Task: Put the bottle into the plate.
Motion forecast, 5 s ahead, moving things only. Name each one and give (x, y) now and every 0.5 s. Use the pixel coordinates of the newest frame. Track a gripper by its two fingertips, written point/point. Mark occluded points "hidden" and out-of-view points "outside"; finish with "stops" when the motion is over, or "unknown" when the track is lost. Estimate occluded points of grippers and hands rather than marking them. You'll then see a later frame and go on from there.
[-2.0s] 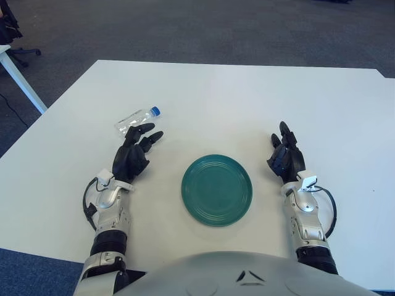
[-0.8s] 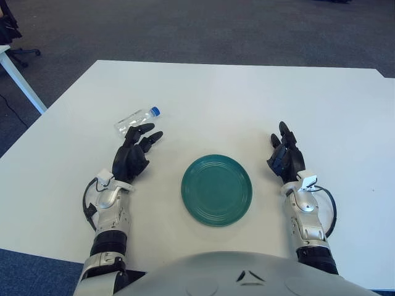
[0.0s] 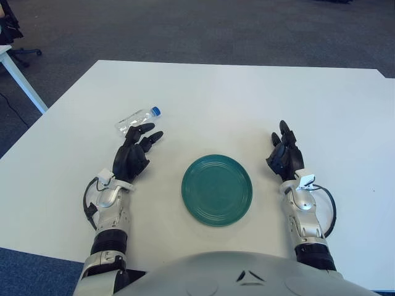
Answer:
left gripper: (148, 161)/(154, 125) (172, 144)/(172, 116) (207, 143)/(191, 97) (215, 143)/(200, 83) (216, 136)/(202, 71) (206, 121)/(191, 61) (195, 106)/(179, 50) (183, 99)/(168, 50) (168, 104)/(157, 66) (161, 109)/(150, 75) (156, 113)/(146, 82)
right gripper: (267, 160)/(282, 121) (265, 158)/(280, 120) (264, 155)/(279, 117) (263, 149)/(277, 111) (264, 146)/(278, 108) (267, 146)/(280, 108) (269, 147)/(283, 108) (272, 148)/(286, 109) (275, 150)/(288, 111) (281, 151)/(295, 112) (289, 152)/(302, 113)

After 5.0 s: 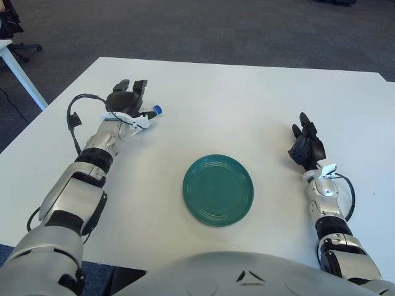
clear plastic bottle with blue cap: (137, 122) (137, 122) (137, 122) (141, 122) (143, 122) (145, 122) (147, 123) (149, 124) (153, 120) (158, 110) (178, 108)
left gripper: (156, 113)/(146, 82) (154, 118)/(144, 87) (157, 126)/(147, 96) (161, 130)/(150, 101) (162, 130)/(151, 102) (162, 130)/(153, 105) (161, 129)/(156, 107) (160, 128)/(160, 110) (163, 125)/(165, 107) (170, 120)/(174, 97) (189, 123)/(197, 96)
right gripper: (289, 152)/(302, 113) (293, 152)/(305, 113) (298, 154)/(310, 115) (300, 154)/(312, 115) (301, 155)/(314, 115) (306, 157)/(319, 117) (314, 158)/(326, 118) (321, 159)/(333, 119) (326, 160)/(337, 120) (325, 160)/(336, 120) (323, 159)/(332, 120)

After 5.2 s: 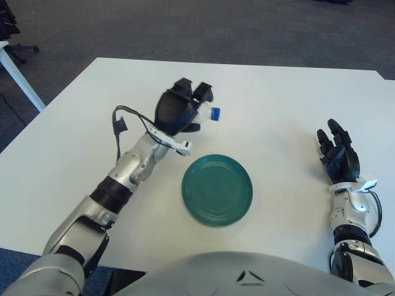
clear plastic bottle with blue cap: (189, 110) (199, 128) (208, 146) (216, 160) (217, 164) (214, 170) (217, 179) (219, 179) (221, 177) (219, 175) (218, 173)
left gripper: (200, 127)/(211, 99) (206, 146)/(223, 119) (212, 166)/(235, 139) (218, 182)/(244, 156) (221, 187)/(240, 158) (220, 191)/(237, 161) (225, 199)/(239, 168) (230, 201)/(246, 166) (230, 193)/(243, 156) (220, 168)/(226, 131) (209, 146)/(209, 113)
right gripper: (321, 159)/(330, 120) (318, 158)/(327, 119) (315, 157)/(324, 118) (313, 157)/(322, 118) (313, 157)/(322, 117) (314, 157)/(322, 118) (313, 157)/(322, 118) (313, 157)/(322, 118) (312, 157)/(321, 118) (311, 156)/(319, 117) (308, 155)/(316, 116)

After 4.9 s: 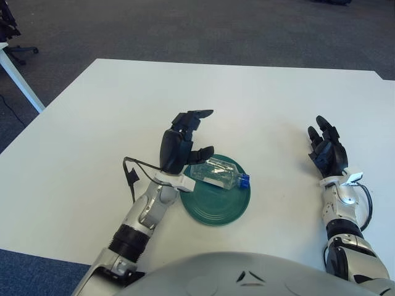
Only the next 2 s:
left gripper: (213, 149)/(213, 111) (191, 136)/(191, 120) (183, 133)/(181, 122) (180, 133)/(179, 124) (178, 134)/(177, 127)
right gripper: (309, 155)/(318, 117) (302, 154)/(309, 113) (297, 152)/(302, 112) (297, 153)/(301, 113) (296, 153)/(299, 113)

